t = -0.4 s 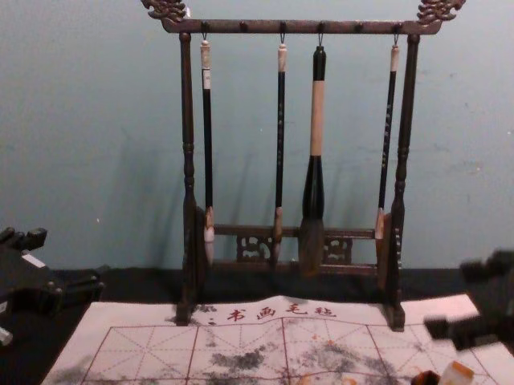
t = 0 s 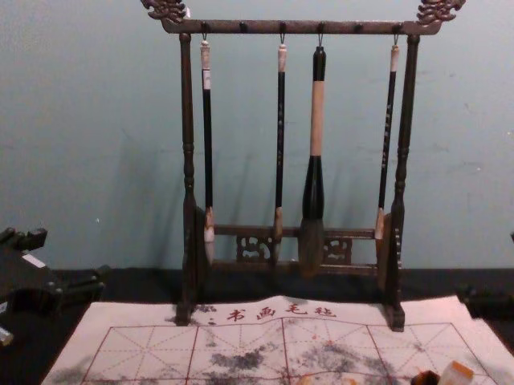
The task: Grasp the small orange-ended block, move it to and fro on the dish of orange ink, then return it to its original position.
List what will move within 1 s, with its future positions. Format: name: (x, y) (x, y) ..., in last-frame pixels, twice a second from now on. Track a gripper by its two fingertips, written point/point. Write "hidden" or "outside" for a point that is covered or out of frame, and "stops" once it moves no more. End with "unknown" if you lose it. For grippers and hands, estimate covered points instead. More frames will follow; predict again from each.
robot's right gripper: (465, 292)/outside (479, 338)/outside (477, 341)/outside

